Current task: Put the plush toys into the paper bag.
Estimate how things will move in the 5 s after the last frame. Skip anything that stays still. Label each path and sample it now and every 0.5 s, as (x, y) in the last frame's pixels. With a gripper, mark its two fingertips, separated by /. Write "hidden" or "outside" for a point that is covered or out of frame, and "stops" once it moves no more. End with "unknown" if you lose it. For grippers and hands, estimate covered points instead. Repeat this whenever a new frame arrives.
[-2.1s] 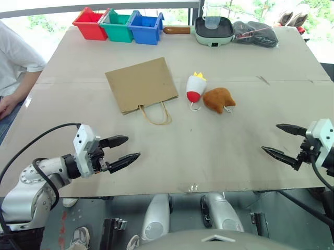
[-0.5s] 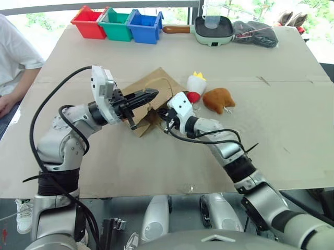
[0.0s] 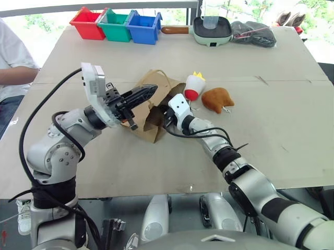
brown paper bag: (150, 106) (142, 111) (150, 115) (158, 119) (162, 121) (158, 118) (153, 116) (158, 107) (160, 106) (167, 106) (157, 102)
brown chicken plush toy: (217, 99) (216, 99) (216, 99) (216, 99) (216, 99) (217, 99) (218, 99) (216, 99) (203, 81) (186, 58) (174, 97)
left gripper: (157, 85)/(158, 87) (160, 81)/(161, 83) (176, 83)/(177, 85) (188, 82)/(189, 83) (193, 76)/(194, 77) (168, 68)/(170, 70) (144, 60)/(146, 62) (131, 50)/(133, 52) (138, 49)/(139, 50) (148, 47)/(149, 49) (154, 46)/(156, 47)
right gripper: (155, 105)/(153, 108) (147, 107)/(146, 111) (152, 109)/(150, 115) (156, 113)/(154, 121) (158, 116)/(156, 125) (165, 114)/(162, 124) (172, 112)/(169, 123) (206, 93)/(201, 96) (203, 76)/(197, 84) (194, 54)/(186, 64) (172, 95)/(170, 105)

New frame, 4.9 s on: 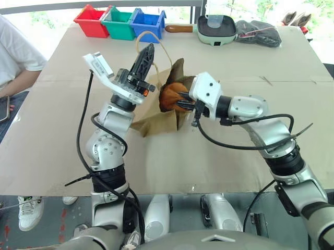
brown paper bag: (160, 102) (149, 105) (147, 105) (149, 106) (151, 106) (157, 107) (151, 115) (145, 123) (139, 122) (142, 122) (147, 119)
brown chicken plush toy: (174, 97) hidden (158, 103) (158, 103) (159, 102) (165, 97) hidden hidden hidden (149, 126) (154, 122)
white, red and yellow plush toy: (199, 85) (196, 86) (197, 86) (207, 64) (216, 42) (213, 41) (185, 81) (157, 120) (157, 124) (160, 125) (162, 121)
left gripper: (152, 43)/(153, 45) (164, 55)/(166, 57) (119, 53)/(122, 55) (125, 48)/(128, 50) (131, 44)/(134, 45) (144, 40)/(147, 42) (140, 52)/(143, 54) (136, 65)/(139, 67) (137, 73)/(141, 75) (130, 77)/(133, 78) (125, 71)/(128, 73)
right gripper: (177, 93)/(175, 103) (150, 104)/(149, 112) (183, 66)/(178, 91) (199, 50)/(194, 69) (216, 35)/(209, 47) (215, 38)/(209, 47) (184, 79)/(181, 87) (154, 119)/(154, 127) (164, 123)/(162, 137) (205, 137)/(197, 145) (188, 119)/(181, 122)

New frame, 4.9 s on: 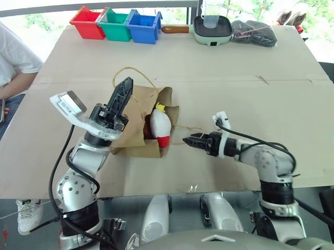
brown paper bag: (144, 122) (160, 103) (174, 109) (204, 113) (216, 114) (218, 116) (216, 115) (213, 115) (209, 110) (205, 104) (196, 101)
brown chicken plush toy: (150, 126) (172, 106) (187, 114) (212, 119) (221, 121) (224, 121) (221, 121) (218, 121) hidden hidden hidden
white, red and yellow plush toy: (161, 126) (166, 101) (179, 105) (203, 109) (212, 111) (218, 112) (213, 111) (208, 110) (204, 104) (202, 98) (195, 93)
left gripper: (129, 77)/(132, 79) (109, 47)/(113, 49) (140, 74)/(142, 75) (135, 91)/(142, 99) (153, 104)/(162, 117) (166, 116)/(173, 133) (172, 119)/(178, 137) (178, 122)/(184, 142) (184, 116)/(194, 134) (181, 110)/(187, 116) (171, 100)/(176, 108)
right gripper: (190, 135)/(183, 139) (178, 51)/(175, 54) (190, 76)/(186, 83) (225, 91)/(218, 111) (236, 111)/(227, 129) (250, 120)/(240, 136) (257, 121)/(246, 137) (254, 129)/(246, 140) (204, 127)/(202, 131) (214, 123)/(206, 135) (238, 121)/(224, 140)

